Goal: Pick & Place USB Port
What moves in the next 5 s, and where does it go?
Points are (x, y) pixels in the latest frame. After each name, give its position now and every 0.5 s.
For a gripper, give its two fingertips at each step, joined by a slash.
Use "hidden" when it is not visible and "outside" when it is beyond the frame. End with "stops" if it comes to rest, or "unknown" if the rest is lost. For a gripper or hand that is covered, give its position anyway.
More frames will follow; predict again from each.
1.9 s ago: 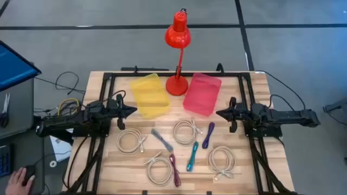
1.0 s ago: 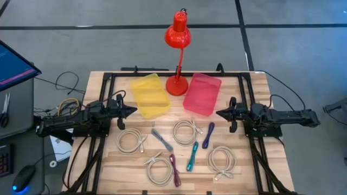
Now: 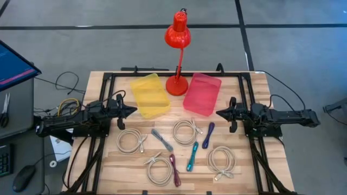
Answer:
robot's left gripper: (137, 109)/(137, 109) (137, 109)/(137, 109) (137, 109)/(137, 109) (134, 103)/(134, 103) (138, 100)/(138, 100) (147, 101)/(147, 101) (144, 103)/(144, 103) (143, 101)/(143, 101) (143, 101)/(143, 101) (143, 101)/(143, 101) (144, 105)/(144, 105)
robot's right gripper: (216, 112)/(216, 112) (216, 112)/(216, 112) (216, 112)/(216, 112) (220, 105)/(220, 105) (222, 101)/(222, 101) (220, 106)/(220, 106) (221, 107)/(221, 107) (212, 109)/(212, 109) (215, 115)/(215, 115) (219, 122)/(219, 122) (211, 134)/(214, 134)

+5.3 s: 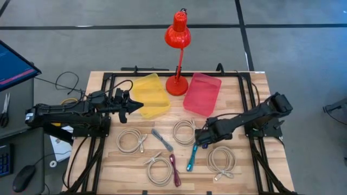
purple USB cable: (208, 135) (208, 135) (208, 135) (208, 135) (207, 133) (206, 124) (206, 115) (205, 105) (204, 93) stops
robot's right gripper: (206, 137)/(212, 137) (205, 141)/(210, 140) (204, 140)/(207, 140) (201, 139)/(205, 138) (201, 138)/(204, 138) (203, 138)/(204, 137) (205, 135)/(205, 135) (206, 107)/(206, 107) (202, 93)/(202, 93) (201, 98)/(201, 98) (201, 96)/(202, 95)

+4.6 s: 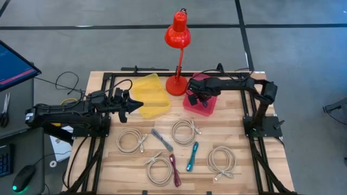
robot's left gripper: (143, 104)/(143, 104) (143, 104)/(143, 104) (143, 104)/(143, 104) (143, 104)/(143, 104) (141, 106)/(141, 106) (131, 115)/(131, 115) (131, 125)/(130, 128) (133, 126)/(132, 132) (132, 129)/(131, 134) stops
robot's right gripper: (201, 98)/(201, 98) (200, 96)/(202, 95) (195, 94)/(198, 93) (195, 94)/(198, 93) (191, 100)/(193, 99) (198, 96)/(199, 95) (203, 93)/(205, 92) (204, 97)/(206, 95) (209, 96)/(210, 95) (210, 100)/(211, 99) (209, 102)/(211, 101)

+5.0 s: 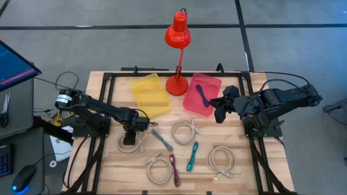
coiled beige USB cable: (131, 141) (133, 141) (136, 137) (145, 117) (148, 103) (150, 91) (149, 89) (147, 92) (146, 94) stops
robot's left gripper: (133, 131)/(132, 135) (133, 132)/(132, 133) (135, 128)/(135, 129) (143, 109)/(143, 110) (140, 82)/(141, 82) (145, 80)/(146, 80) (145, 83)/(145, 83) (141, 87)/(142, 87) (140, 91)/(140, 91) (142, 85)/(145, 86) (141, 77)/(143, 79)
robot's right gripper: (209, 102)/(211, 101) (209, 102)/(211, 101) (210, 100)/(211, 98) (211, 94)/(213, 93) (212, 90)/(214, 88) stops

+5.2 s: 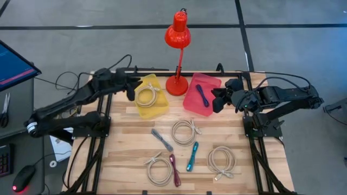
coiled beige USB cable: (184, 133) (184, 133) (184, 133) (184, 133) (184, 133) (184, 133) (185, 133) (184, 134) (179, 112) (174, 100) (173, 100)
robot's left gripper: (141, 79)/(142, 82) (144, 96)/(145, 99) (145, 102)/(145, 105) (145, 103)/(145, 106) (145, 103)/(145, 106) (145, 103)/(145, 106) (145, 103)/(145, 106) (145, 103)/(145, 106) (145, 103)/(145, 106) (154, 101)/(155, 102) (160, 101)/(160, 102)
robot's right gripper: (212, 90)/(214, 89) (206, 96)/(208, 94) (194, 114)/(195, 112) (188, 120)/(190, 120) (190, 128)/(194, 127) (190, 132)/(195, 130) (189, 133)/(193, 132) (191, 132)/(191, 132) (187, 109)/(187, 109) (181, 91)/(181, 91) (180, 93)/(180, 93)

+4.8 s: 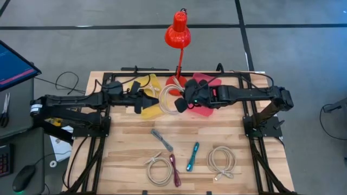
coiled beige USB cable: (172, 97) (173, 104) (172, 105) (170, 102) (169, 96) (167, 96) (163, 95) (158, 95) (152, 96) (148, 96) (148, 95)
robot's left gripper: (159, 100)/(159, 102) (160, 101)/(160, 102) (160, 101)/(160, 102) (160, 101)/(160, 102) (160, 101)/(160, 102) (160, 100)/(160, 100) (158, 96)/(158, 96) (148, 96)/(148, 96) (143, 97)/(143, 97) (143, 100)/(144, 101) (141, 97)/(144, 99)
robot's right gripper: (181, 92)/(181, 92) (181, 98)/(181, 98) (180, 101)/(180, 100) (178, 94)/(178, 94) (177, 89)/(177, 89) (177, 95)/(179, 93) (195, 99)/(197, 96) (201, 96)/(203, 93) stops

